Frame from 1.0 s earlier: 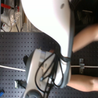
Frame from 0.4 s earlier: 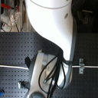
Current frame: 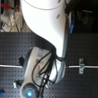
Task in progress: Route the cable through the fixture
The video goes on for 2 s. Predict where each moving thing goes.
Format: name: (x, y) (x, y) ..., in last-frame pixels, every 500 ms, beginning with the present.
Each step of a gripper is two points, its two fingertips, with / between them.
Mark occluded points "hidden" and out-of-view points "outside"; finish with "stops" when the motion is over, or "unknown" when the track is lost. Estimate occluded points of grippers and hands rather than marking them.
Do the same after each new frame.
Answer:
robot gripper: (38, 78)/(41, 79) (34, 77)/(37, 78) (30, 76)/(33, 77) (27, 75)/(30, 77) (28, 74)/(31, 75)

